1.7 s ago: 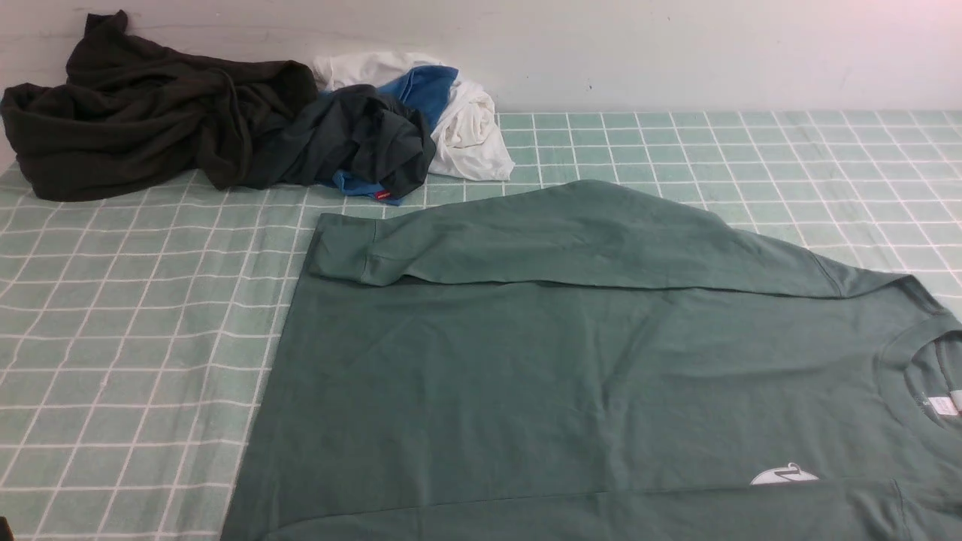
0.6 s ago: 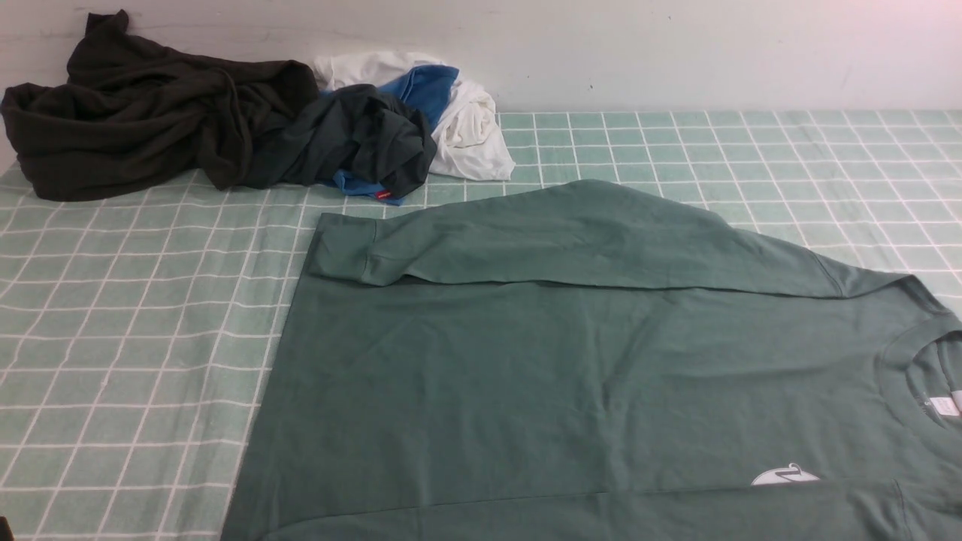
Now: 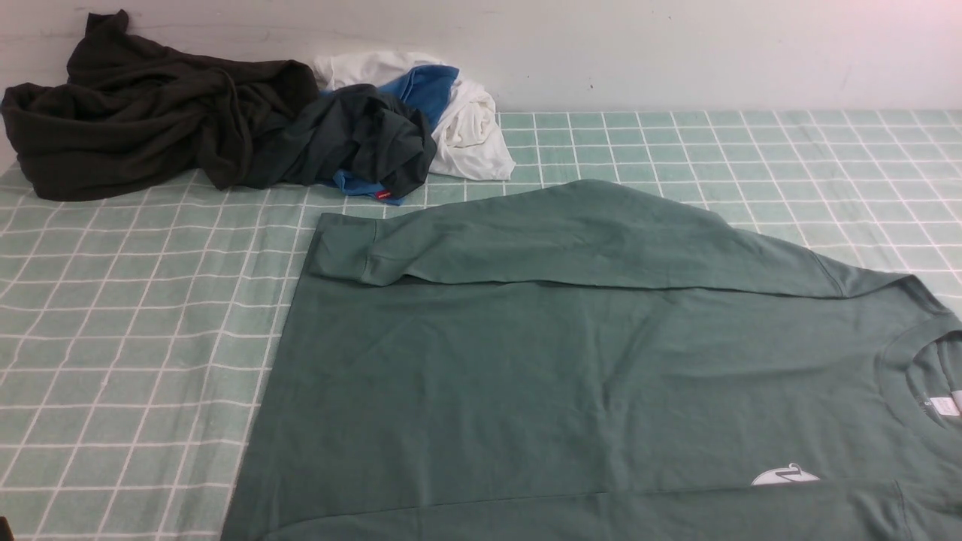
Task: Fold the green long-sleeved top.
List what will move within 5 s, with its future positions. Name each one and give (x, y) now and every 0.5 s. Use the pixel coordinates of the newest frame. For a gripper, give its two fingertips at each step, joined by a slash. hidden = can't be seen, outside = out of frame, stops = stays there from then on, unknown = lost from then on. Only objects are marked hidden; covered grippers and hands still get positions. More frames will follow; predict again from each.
robot's left gripper: (3, 535)/(3, 535) (3, 535)/(3, 535) (58, 532)/(58, 532) (76, 501)/(76, 501) (104, 431)/(104, 431) (206, 500)/(208, 503) (263, 529)/outside outside (347, 308)/(348, 309) (348, 280)/(366, 296) (315, 242)/(357, 255)
robot's right gripper: outside outside outside outside outside (830, 484)/(830, 484) outside (830, 536)/(830, 536) (851, 511)/(851, 511) (883, 473)/(883, 473) (865, 413)/(865, 413)

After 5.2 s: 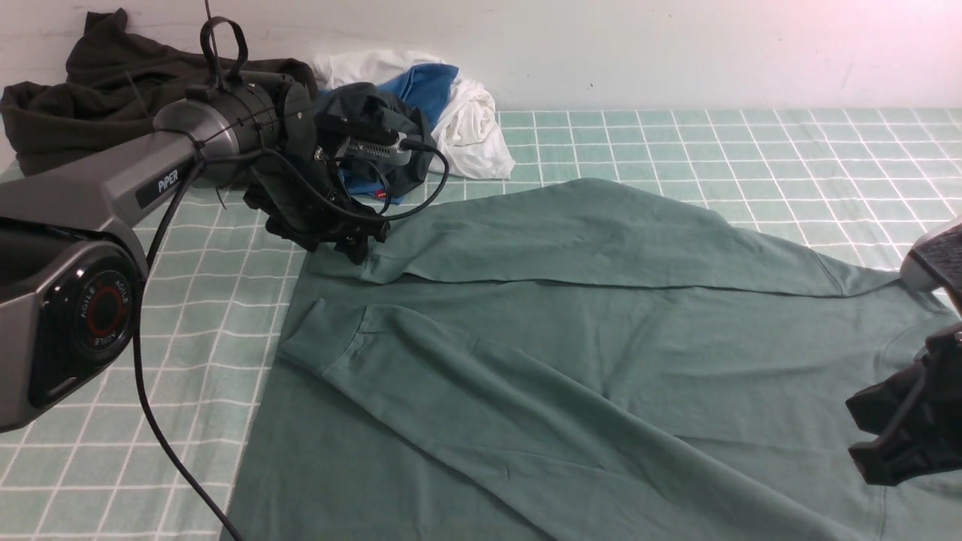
green long-sleeved top: (598, 388) (598, 388) (596, 383) (595, 396) (595, 403) (595, 403) (595, 403) (587, 409) (583, 412) (568, 394) (562, 349)
robot's left gripper: (324, 244)/(364, 256) (341, 251)/(343, 251) (371, 170)/(373, 171) (299, 456)/(306, 458) outside outside outside outside outside outside (215, 261)/(217, 263)
robot's right gripper: (865, 411)/(865, 411) (864, 411)/(864, 411) (861, 406)/(861, 406) (878, 422)/(879, 421) outside outside/(877, 529) outside/(878, 522) outside outside outside (787, 253)/(788, 250)

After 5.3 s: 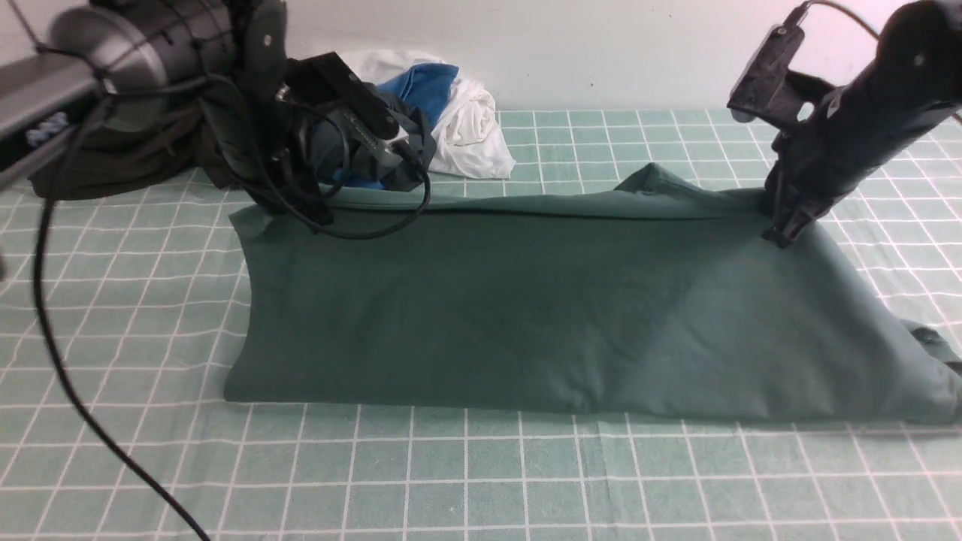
green long-sleeved top: (574, 308) (576, 312) (577, 316) (577, 316) (579, 317) (604, 303) (536, 307) (481, 317) stops
robot's left gripper: (287, 200)/(289, 202) (315, 192)/(329, 205) (309, 178)/(332, 190) (309, 357)/(309, 357) (303, 357)/(303, 357) (189, 198)/(189, 198) outside outside outside stops
robot's right gripper: (768, 211)/(769, 210) (734, 205)/(759, 185) (801, 256)/(845, 242) (912, 338)/outside (901, 365)/(951, 368) outside (522, 157)/(528, 153) (339, 265)/(373, 246) (416, 328)/(454, 299) (416, 196)/(449, 168) (633, 202)/(638, 198)

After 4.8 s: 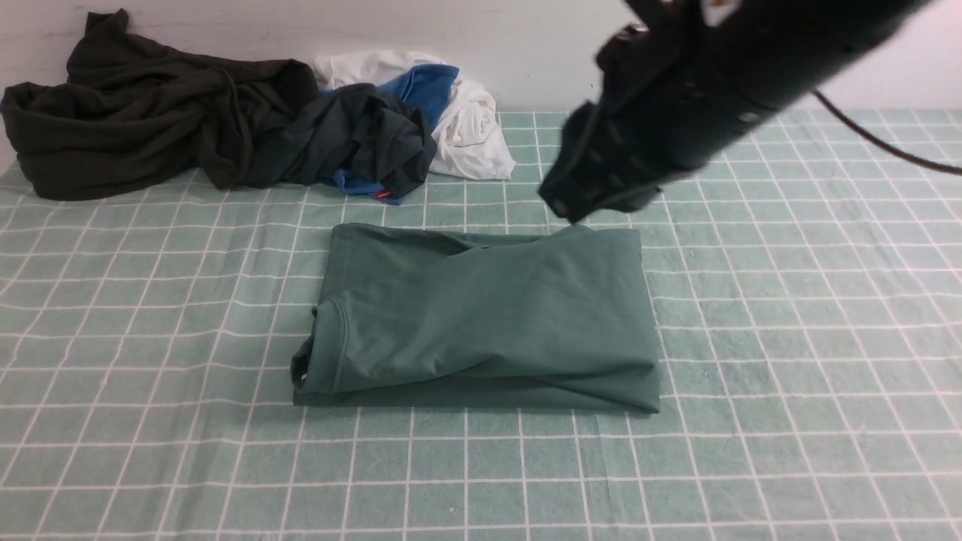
robot's left gripper: outside outside outside outside outside outside outside outside (3, 492)/(3, 492) (23, 536)/(23, 536) (23, 536)/(23, 536)
robot's right gripper: (557, 195)/(572, 183) (779, 300)/(779, 300) (904, 325)/(904, 325) outside outside stops

